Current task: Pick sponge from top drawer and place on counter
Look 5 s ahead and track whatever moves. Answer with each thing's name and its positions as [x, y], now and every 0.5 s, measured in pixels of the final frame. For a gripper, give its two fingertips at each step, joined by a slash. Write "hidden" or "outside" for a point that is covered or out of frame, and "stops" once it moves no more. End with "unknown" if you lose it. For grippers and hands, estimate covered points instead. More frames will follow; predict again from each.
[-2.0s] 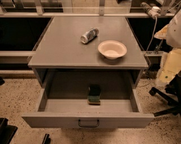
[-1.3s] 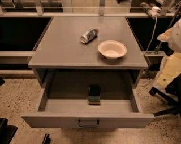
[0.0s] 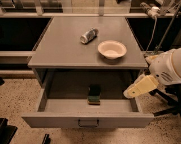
robot gripper with yellow fingers: [126, 95]/[146, 59] [110, 104]/[134, 74] [100, 108]/[124, 80] [95, 108]/[119, 82] [94, 103]/[117, 77] [93, 98]/[115, 74] [94, 97]/[116, 75] [90, 99]/[113, 78] [84, 102]/[106, 83] [82, 104]/[104, 85] [79, 107]/[101, 87]

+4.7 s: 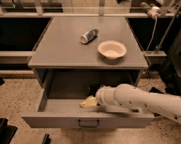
green and yellow sponge: [94, 95] [94, 95] [94, 94] [94, 94] [90, 96] [90, 96] [90, 95] [90, 93] [90, 84] [93, 78] [94, 78]
robot gripper with yellow fingers: [80, 105]/[102, 86] [78, 108]/[101, 88] [78, 107]/[101, 88] [79, 105]/[100, 88] [81, 102]/[96, 89] [81, 101]/[95, 90] [82, 100]/[94, 90] [83, 97]/[94, 87] [83, 89]/[94, 78] [88, 82]/[98, 71] [88, 83]/[98, 72]

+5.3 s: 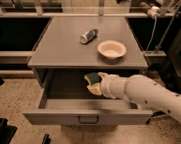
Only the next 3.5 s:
green and yellow sponge: [94, 81] [96, 78] [96, 68] [89, 54] [79, 44] [71, 37] [66, 36] [67, 48]
robot gripper with yellow fingers: [88, 87]/[98, 74] [89, 85]/[101, 71] [90, 75]/[101, 60] [83, 60]/[93, 47] [74, 49]/[83, 38] [67, 42]/[74, 31] [62, 42]/[70, 30] [60, 50]/[74, 27]

